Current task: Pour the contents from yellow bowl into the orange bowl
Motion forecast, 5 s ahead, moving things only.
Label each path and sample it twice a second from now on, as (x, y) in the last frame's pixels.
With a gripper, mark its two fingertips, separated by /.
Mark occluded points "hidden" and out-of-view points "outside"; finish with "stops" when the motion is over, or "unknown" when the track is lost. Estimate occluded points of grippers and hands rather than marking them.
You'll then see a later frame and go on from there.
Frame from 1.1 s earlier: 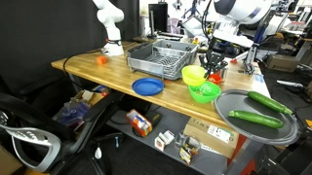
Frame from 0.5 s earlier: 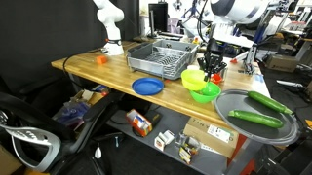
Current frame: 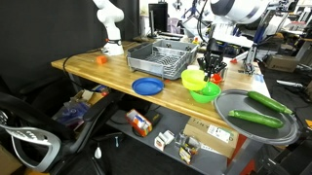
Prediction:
yellow bowl: (194, 80) (194, 80) (194, 80) (194, 80) (194, 81) (194, 83) (194, 86) (194, 86) (200, 86) (201, 83) (204, 80)
gripper: (207, 81)/(206, 81) (207, 81)/(206, 81) (207, 81)/(206, 81) (207, 81)/(206, 81) (207, 81)/(206, 81) (205, 83)/(205, 83) (206, 86)/(205, 86) (205, 85)/(205, 85) (211, 86)/(210, 86) (213, 84)/(212, 84) (214, 83)/(214, 83)

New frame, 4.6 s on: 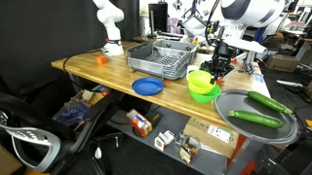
yellow bowl: (201, 82) (205, 80) (209, 78) (212, 75) (213, 74) (214, 73) (221, 69) (227, 73) (229, 81) (231, 86) (233, 91)
gripper: (213, 84)/(212, 84) (215, 83)/(214, 83) (218, 83)/(217, 83) (222, 82)/(221, 81) (222, 81)/(221, 80) (223, 80)/(222, 79) (228, 76)/(228, 75) (233, 78)/(233, 78) (235, 86)/(234, 85) (234, 91)/(234, 90) (234, 93)/(233, 92)

